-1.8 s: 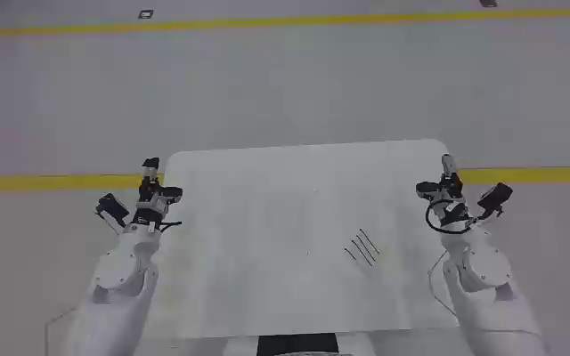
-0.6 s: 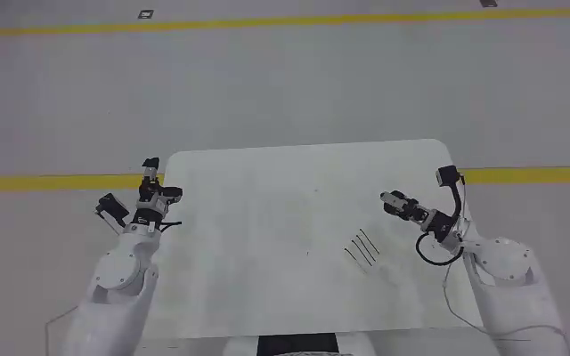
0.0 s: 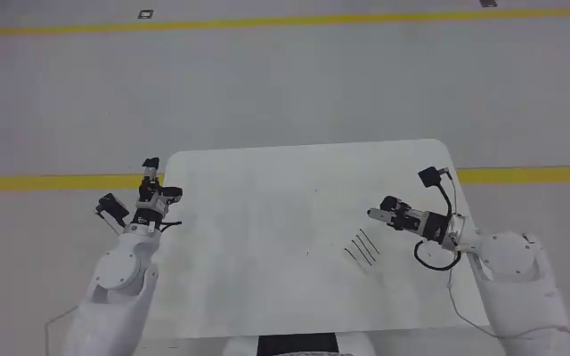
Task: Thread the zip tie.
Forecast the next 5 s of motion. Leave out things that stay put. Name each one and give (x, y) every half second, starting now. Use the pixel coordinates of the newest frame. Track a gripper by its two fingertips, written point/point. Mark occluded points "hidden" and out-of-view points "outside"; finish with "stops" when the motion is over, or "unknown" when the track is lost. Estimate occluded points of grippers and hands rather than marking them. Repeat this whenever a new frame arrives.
robot's right gripper: (369, 214)/(382, 206) (361, 245)/(388, 224) (346, 269)/(371, 236) (347, 270)/(374, 239) (348, 267)/(377, 239) (351, 273)/(377, 239) (357, 267)/(369, 250) (356, 262)/(365, 250) (355, 257)/(363, 248) (356, 253)/(361, 248) (355, 252)/(360, 246)

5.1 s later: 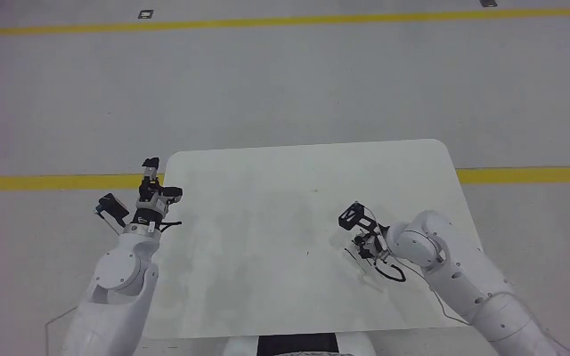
black zip tie: (362, 253) (361, 251) (360, 250) (360, 240) (360, 232) (356, 225) (352, 216) (347, 213) (343, 220) (344, 217) (348, 211)
robot's left gripper: (175, 189)/(153, 159) (175, 189)/(153, 159) (175, 189)/(153, 159) (175, 189)/(153, 159) (175, 189)/(153, 159) (175, 189)/(153, 159) (221, 193)/(212, 162) (241, 198)/(235, 168) (258, 194)/(258, 167) (261, 195)/(261, 168) (295, 202)/(303, 175)
robot's right gripper: (356, 250)/(358, 247) (353, 251)/(359, 245) (354, 250)/(356, 248) (357, 239)/(357, 238) (357, 226)/(357, 226) (355, 225)/(355, 225) (353, 208)/(353, 208) (352, 207)/(352, 207) (342, 216)/(342, 216) (342, 213)/(342, 213) (351, 203)/(351, 203)

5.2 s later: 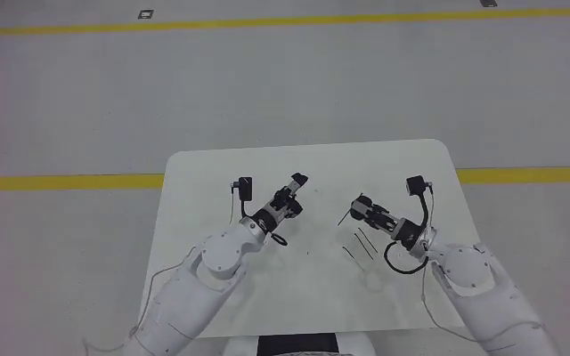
black zip tie: (350, 209) (345, 205) (339, 207) (336, 208) (337, 208) (336, 208) (336, 208) (336, 208) (334, 209) (329, 208) (323, 208)
robot's left gripper: (296, 202)/(303, 175) (319, 214)/(321, 192) (334, 223)/(330, 200) (332, 220)/(326, 198) (335, 212)/(334, 202) (337, 212)/(336, 206) (336, 210)/(336, 210) (335, 211)/(335, 207) (333, 210)/(333, 207) (330, 208)/(330, 208) (319, 205)/(319, 205)
robot's right gripper: (351, 203)/(351, 203) (350, 197)/(350, 197) (342, 199)/(342, 199) (337, 202)/(337, 202) (339, 201)/(339, 201) (338, 201)/(338, 201) (338, 202)/(338, 202) (338, 202)/(338, 202) (337, 204)/(337, 204) (336, 205)/(336, 205) (359, 192)/(356, 205)

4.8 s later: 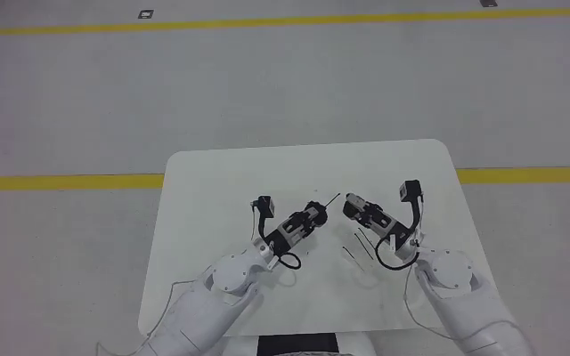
black zip tie: (325, 206) (321, 209) (316, 221) (315, 234) (322, 243) (327, 247) stops
robot's left gripper: (323, 205)/(323, 204) (318, 208)/(318, 208) (320, 215)/(320, 215) (314, 238)/(314, 238) (322, 246)/(322, 245) stops
robot's right gripper: (347, 195)/(346, 202) (364, 193)/(358, 209) (367, 194)/(355, 215) (367, 222)/(352, 246) (358, 229)/(343, 250) (358, 228)/(341, 250) (349, 236)/(337, 252) (341, 244)/(339, 247) stops

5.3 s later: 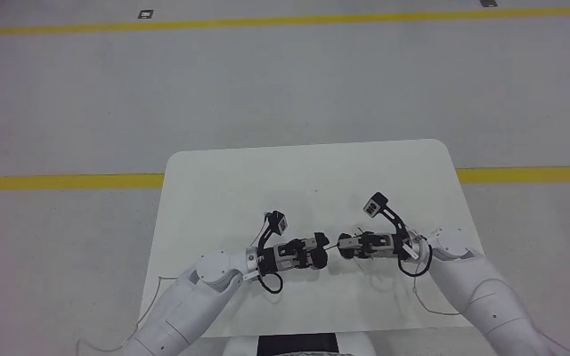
black zip tie: (326, 248) (323, 250) (321, 249) (322, 249) (322, 248) (322, 249) (322, 249) (322, 249) (320, 249) (315, 246) (313, 245)
robot's left gripper: (327, 253)/(326, 237) (330, 248)/(329, 240) (327, 255)/(324, 231) (332, 249)/(332, 237) (333, 245)/(333, 245) (333, 247)/(333, 245) (333, 248)/(333, 245) (332, 247)/(332, 245) (332, 246)/(332, 245) (327, 242)/(327, 242) (329, 241)/(329, 241)
robot's right gripper: (338, 245)/(337, 245) (335, 246)/(335, 247) (332, 245)/(332, 245) (333, 245)/(333, 245) (333, 245)/(333, 245) (333, 245)/(333, 245) (332, 246)/(332, 247) (331, 248)/(331, 248) (331, 248)/(331, 249) (346, 232)/(338, 249) (355, 226)/(344, 248)

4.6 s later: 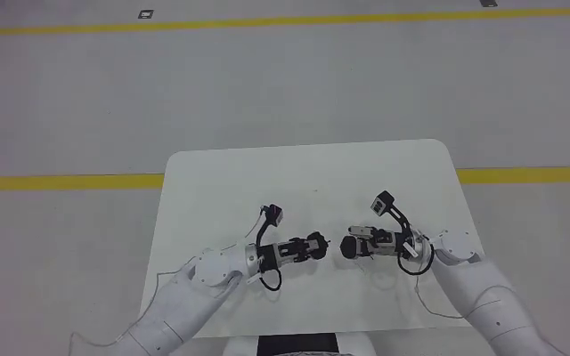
robot's right gripper: (351, 229)/(342, 248) (355, 226)/(344, 248) (355, 226)/(344, 248) (355, 226)/(344, 248) (355, 226)/(344, 248) (359, 236)/(360, 248) (359, 250)/(369, 251) (355, 254)/(374, 245) (353, 257)/(376, 242) (345, 261)/(368, 240) (343, 263)/(367, 240)

